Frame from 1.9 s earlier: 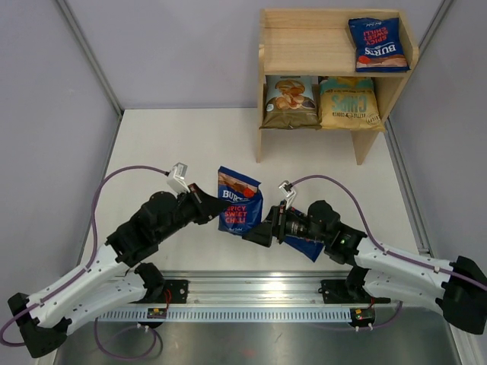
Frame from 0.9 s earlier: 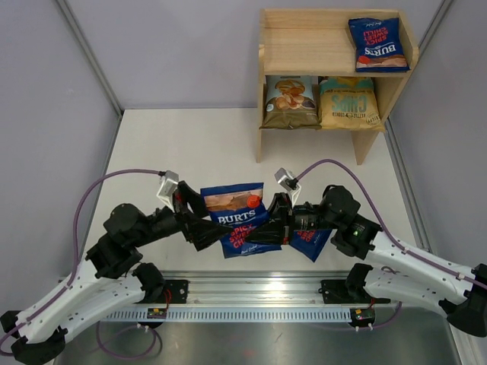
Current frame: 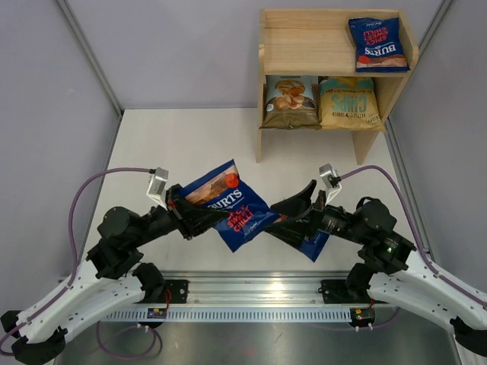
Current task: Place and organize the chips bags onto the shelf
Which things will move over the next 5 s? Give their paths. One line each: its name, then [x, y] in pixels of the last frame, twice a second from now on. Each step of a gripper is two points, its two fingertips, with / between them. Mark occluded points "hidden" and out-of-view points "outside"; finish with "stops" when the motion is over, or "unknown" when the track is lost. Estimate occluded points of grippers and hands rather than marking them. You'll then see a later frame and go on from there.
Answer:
blue Burts chips bag: [229, 205] [231, 190] [237, 180] [245, 181] [259, 162] [290, 108] [321, 53] [329, 45] [329, 49] [329, 50] [333, 45]
robot's left gripper: [227, 207]/[228, 210] [232, 185]/[232, 188] [230, 181]/[231, 183] [242, 182]/[242, 184] [228, 176]/[231, 180] [184, 175]/[205, 175] [154, 193]/[181, 199] [156, 203]/[182, 210] stops
robot's right gripper: [264, 225]/[269, 206] [256, 217]/[255, 206] [268, 215]/[264, 198] [261, 197]/[261, 192] [268, 193]/[269, 191] [319, 95]/[321, 97] [331, 47]/[332, 51] [329, 53]/[329, 58] [332, 48]/[333, 69] [333, 65]/[333, 70] [340, 58]/[340, 61]

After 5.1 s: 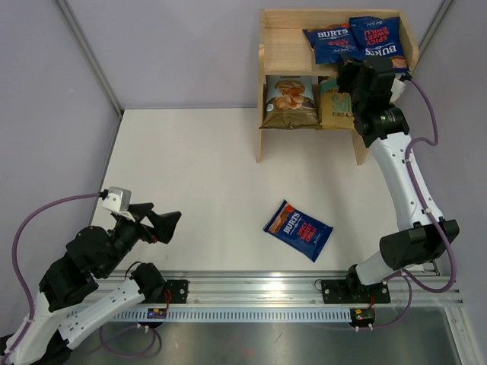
blue Burts chips bag: [298, 230] [298, 230] [298, 230] [298, 230] [298, 230] [299, 231] [294, 226] [278, 213] [267, 197] [274, 208] [280, 210]
robot's left gripper: [153, 204]/[179, 212] [154, 204]/[180, 212] [154, 204]/[180, 211] [199, 203]/[223, 208] [243, 218]/[264, 224] [263, 221]/[283, 226] [282, 221]/[283, 221] [258, 212]/[258, 212] [241, 197]/[241, 197] [247, 207]/[247, 207] [252, 206]/[252, 206]
robot's right gripper: [343, 55]/[342, 59] [345, 53]/[342, 61] [353, 46]/[344, 78] [326, 119]/[339, 138] [317, 202]/[338, 206] [315, 223]/[334, 221] [313, 227]/[330, 225] [304, 225]/[316, 229] [302, 219]/[311, 220] [295, 211]/[297, 210] [297, 217]/[297, 214]

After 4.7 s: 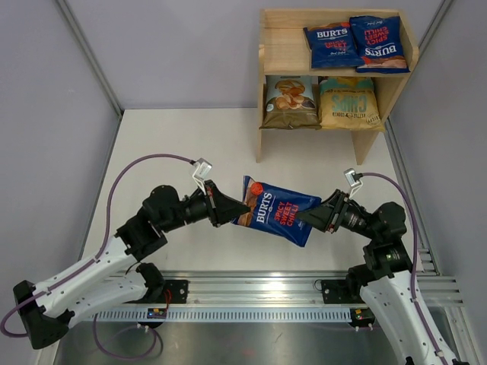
blue Burts chips bag: [277, 211] [282, 209] [291, 195] [304, 148] [317, 61] [315, 28] [292, 33] [288, 38] stops
robot's left gripper: [249, 207]/[249, 207] [255, 206]/[255, 206] [228, 193]/[242, 199] [178, 192]/[202, 197] [152, 203]/[180, 207] [153, 205]/[181, 210] [149, 205]/[176, 210] stops
robot's right gripper: [296, 214]/[297, 212] [297, 215]/[297, 214] [298, 202]/[298, 202] [310, 145]/[310, 145] [326, 45]/[326, 45] [321, 13]/[321, 13] [298, 24]/[298, 24] [287, 38]/[287, 38] [287, 47]/[292, 58] [294, 58]/[294, 59] [290, 52]/[291, 54]

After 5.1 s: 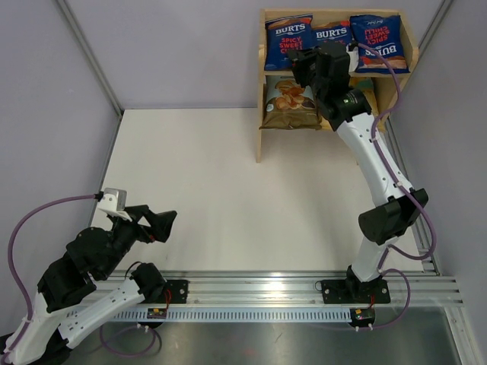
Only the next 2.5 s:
robot's left gripper: [148, 206]/[174, 211] [144, 205]/[172, 205] [137, 198]/[167, 193] stops
robot's right gripper: [289, 52]/[291, 59] [294, 52]/[306, 77] [323, 139]/[351, 143] [347, 187]/[378, 190] [349, 193]/[381, 196] [348, 194]/[379, 197]

